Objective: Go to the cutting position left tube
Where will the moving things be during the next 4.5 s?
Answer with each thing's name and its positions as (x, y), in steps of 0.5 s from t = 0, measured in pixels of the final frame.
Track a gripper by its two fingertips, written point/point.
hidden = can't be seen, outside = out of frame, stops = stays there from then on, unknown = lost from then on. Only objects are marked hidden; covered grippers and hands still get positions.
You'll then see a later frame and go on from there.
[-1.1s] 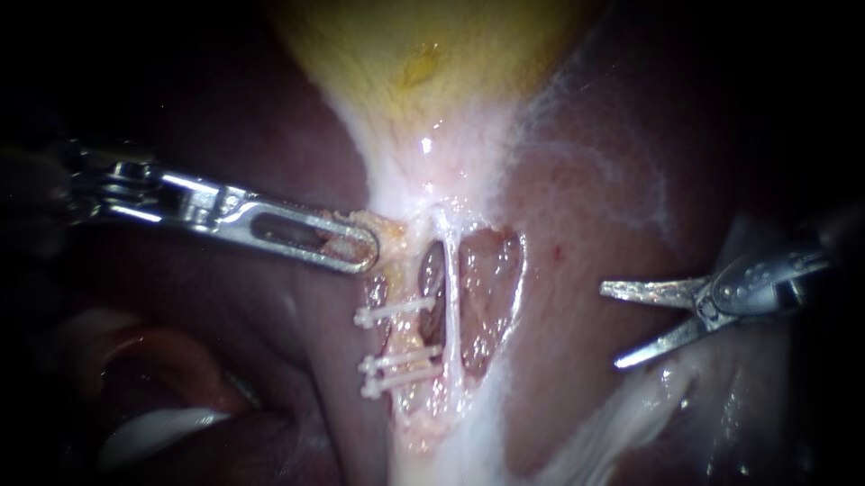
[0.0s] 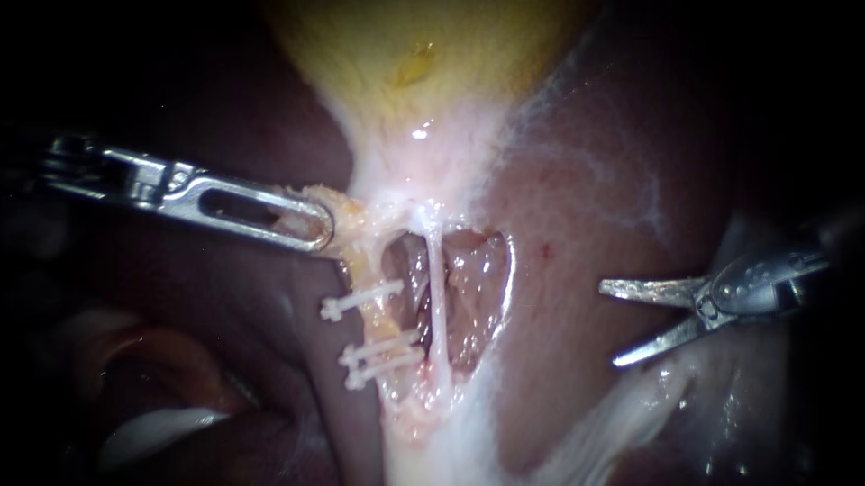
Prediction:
right gripper: (600, 285)/(614, 362) (540, 291)/(549, 364) (480, 296)/(485, 367) (426, 303)/(428, 370) (396, 313)/(396, 375) (395, 312)/(385, 367) (385, 316)/(361, 364) (367, 316)/(328, 357) (354, 318)/(308, 358) (349, 316)/(300, 355)

